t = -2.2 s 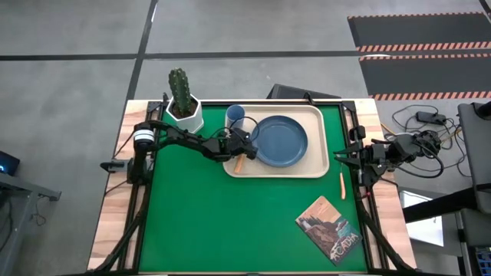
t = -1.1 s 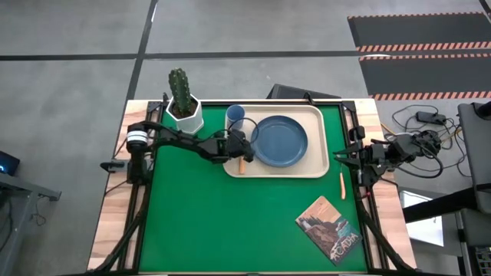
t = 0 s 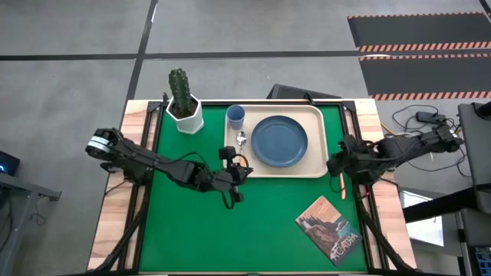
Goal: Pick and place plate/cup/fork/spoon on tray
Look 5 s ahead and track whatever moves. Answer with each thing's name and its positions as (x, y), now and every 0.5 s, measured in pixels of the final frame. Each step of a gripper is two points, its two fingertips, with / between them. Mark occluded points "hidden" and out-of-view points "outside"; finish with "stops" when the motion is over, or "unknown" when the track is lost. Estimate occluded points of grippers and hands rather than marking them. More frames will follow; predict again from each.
fork with orange handle: (341, 176) (341, 176) (341, 176) (341, 176) (341, 176) (341, 176) (340, 176) (339, 165) (330, 154) (315, 149) (308, 148)
robot's left gripper: (252, 169)/(252, 169) (244, 162)/(244, 162) (231, 158)/(231, 158) stops
robot's right gripper: (329, 159)/(329, 159) (335, 161)/(335, 161) (335, 149)/(335, 149) (336, 145)/(340, 143) (332, 154)/(337, 151) (334, 160)/(340, 156) (332, 159)/(333, 158) (332, 149)/(332, 149) (328, 129)/(328, 129) (318, 128)/(318, 128) (315, 132)/(315, 132)

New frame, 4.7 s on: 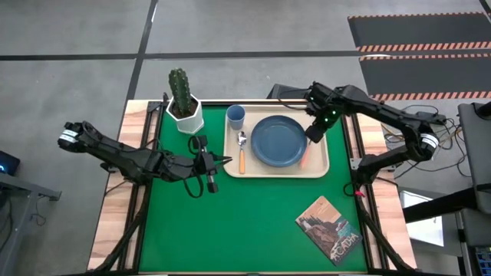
robot's right gripper: (314, 129)/(314, 129) (314, 131)/(314, 131) (311, 131)/(314, 127) (301, 154)/(303, 151) (295, 167)/(295, 166) (302, 167)/(302, 167) (304, 163)/(304, 163) (308, 149)/(308, 149) (310, 131)/(310, 131) (311, 137)/(311, 137) (309, 137)/(309, 137)

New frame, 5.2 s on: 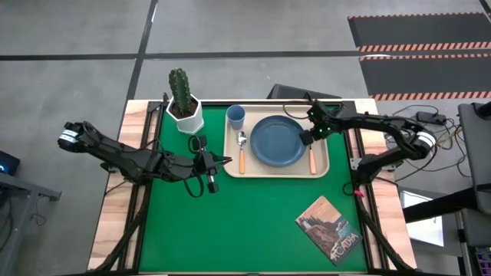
robot's left gripper: (230, 158)/(230, 158) (230, 158)/(230, 158) (230, 158)/(230, 158) (230, 158)/(230, 158) (230, 158)/(230, 158) (229, 161)/(229, 161) (228, 177)/(228, 177) (216, 178)/(216, 178) (198, 172)/(198, 172) (190, 169)/(190, 169) (190, 171)/(190, 171)
robot's right gripper: (310, 135)/(310, 135) (307, 138)/(307, 138) (307, 137)/(307, 137) (305, 133)/(305, 133) (309, 127)/(309, 127) (301, 122)/(301, 122) (297, 146)/(297, 146) (301, 152)/(301, 152) (307, 157)/(307, 157) (314, 157)/(314, 157) (319, 156)/(319, 156)

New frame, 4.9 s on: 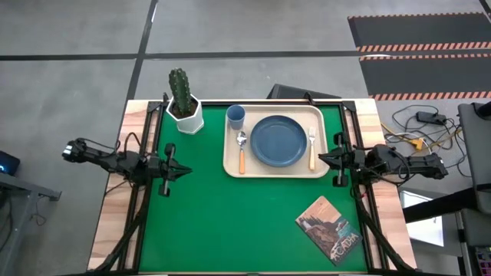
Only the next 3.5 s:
robot's left gripper: (190, 171)/(190, 171) (193, 173)/(193, 173) (196, 176)/(196, 176) (199, 178)/(199, 178) (200, 180)/(200, 180) stops

